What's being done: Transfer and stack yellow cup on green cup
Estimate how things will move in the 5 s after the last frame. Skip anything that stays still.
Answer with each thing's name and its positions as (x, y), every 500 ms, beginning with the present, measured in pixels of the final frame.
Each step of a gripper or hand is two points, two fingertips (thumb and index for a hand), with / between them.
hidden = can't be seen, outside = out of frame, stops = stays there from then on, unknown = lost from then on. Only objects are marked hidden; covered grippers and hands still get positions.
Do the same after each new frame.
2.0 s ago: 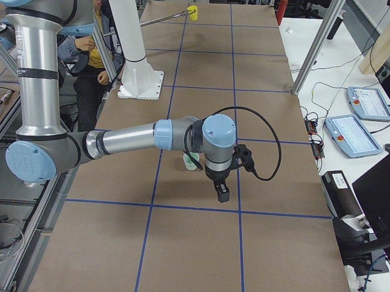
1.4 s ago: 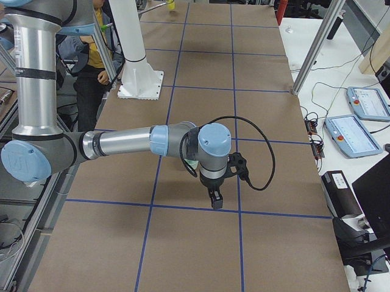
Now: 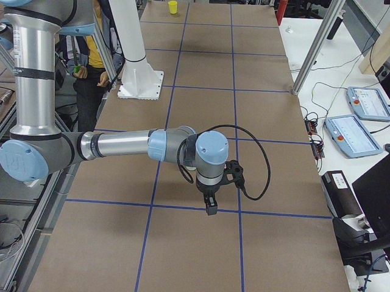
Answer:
reacher tool with green handle: (73, 41) (61, 66) (73, 93) (83, 116) stops
hand on the left: (79, 68)/(84, 71) (78, 71)/(80, 75) (84, 77)/(84, 82) (90, 82)/(88, 88) stops

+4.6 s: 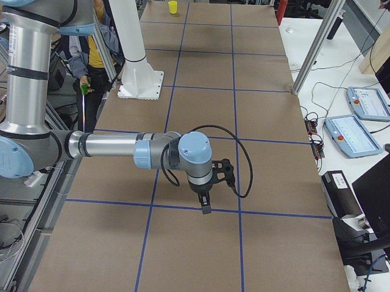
reacher tool with green handle: (83, 116) (84, 116) (84, 116) (85, 116) (86, 116) (87, 116) (91, 116) (95, 116) stops
second person's hand: (381, 5)/(380, 9) (378, 8)/(378, 12) (375, 10)/(376, 15) (372, 11)/(374, 17) (370, 11)/(372, 17) (368, 12)/(370, 18) (367, 12)/(369, 18) (367, 11)/(368, 17) (366, 11)/(368, 17) (367, 10)/(369, 15) (371, 7)/(373, 12)
robot's left gripper: outside outside outside outside (177, 4)/(184, 3) (174, 7)/(181, 5) (171, 8)/(177, 6) (168, 9)/(173, 6) (167, 10)/(172, 7) (167, 9)/(171, 8) (166, 3)/(171, 3)
robot's right gripper: (202, 187)/(207, 210) (203, 186)/(208, 209) (204, 185)/(210, 207) (205, 184)/(211, 205) (206, 183)/(212, 204) stops

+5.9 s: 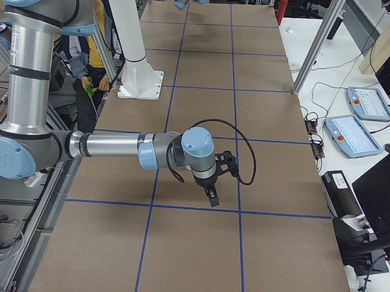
yellow cup: hidden hidden hidden hidden hidden (236, 2) (239, 7) (231, 20) (220, 36) (212, 46) (211, 48)
robot's left gripper: outside outside outside outside outside/(233, 3) outside/(236, 5) (244, 6)/(239, 11) (235, 28)/(228, 31) (223, 44)/(213, 46) (217, 49)/(207, 51) (217, 50)/(206, 52)
robot's right gripper: (207, 182)/(214, 203) (208, 181)/(215, 202) (213, 177)/(219, 198) (217, 174)/(223, 195) (218, 171)/(224, 192) (225, 162)/(230, 183) (233, 148)/(240, 168) (239, 121)/(245, 140) (239, 88)/(243, 105) (231, 63)/(234, 80) (217, 50)/(221, 65)

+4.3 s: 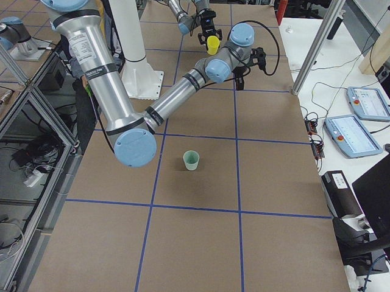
yellow cup: (213, 45) (211, 47) (210, 49) (209, 49) (209, 49) (208, 49) (208, 49) (208, 49) (208, 50) (209, 50) (213, 53)
robot's left gripper: (218, 48)/(208, 50) (217, 50)/(207, 52) (216, 51)/(206, 52) (215, 50)/(205, 52) (215, 50)/(204, 52) (215, 50)/(204, 51) (215, 50)/(204, 52) (215, 50)/(204, 52) (214, 50)/(204, 52) (214, 49)/(200, 51) (214, 50)/(200, 52)
robot's right gripper: (236, 73)/(239, 90) (223, 54)/(225, 70) (212, 47)/(216, 61) (208, 45)/(212, 58) (209, 44)/(213, 56) (211, 43)/(212, 54) (211, 48)/(212, 56) (209, 49)/(210, 56) (209, 53)/(209, 54) (210, 53)/(210, 54) (212, 54)/(213, 55)

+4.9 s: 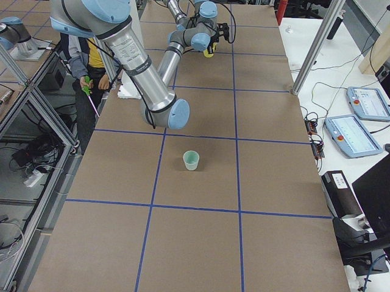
yellow cup: (209, 49) (222, 63) (235, 77) (245, 93) (240, 115) (232, 128) (222, 131) (211, 133) (202, 138) (195, 145) (192, 149)
reacher tool with green handle: (97, 113) (86, 109) (75, 105) (65, 102) (62, 109) (64, 113) (73, 114) (82, 115) (85, 116) (83, 118) (82, 119)
robot's left gripper: (214, 50)/(200, 52) (216, 50)/(201, 52) (224, 51)/(211, 54) (236, 47)/(226, 53) (242, 27)/(236, 36) (238, 6)/(234, 14) outside outside stops
robot's right gripper: (211, 53)/(211, 54) (219, 59)/(219, 60) (237, 73)/(237, 74) (249, 97)/(249, 97) (247, 121)/(248, 121) (239, 137)/(240, 138) (233, 141)/(233, 142) (220, 137)/(220, 138) (200, 145)/(201, 146) (197, 151)/(197, 152) (196, 155)/(197, 155)

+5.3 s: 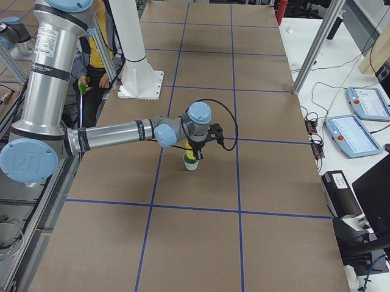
yellow cup: (191, 150) (191, 151) (191, 151) (191, 155) (191, 159) (191, 159) (191, 159) (191, 159) hidden hidden hidden
robot's right gripper: (196, 155)/(196, 156) (195, 155)/(196, 156) (195, 156)/(195, 157) (195, 157)/(195, 158) (194, 155)/(195, 160) (196, 148)/(200, 162) (211, 161)/(214, 179) (211, 177)/(215, 197) (205, 187)/(208, 208) stops

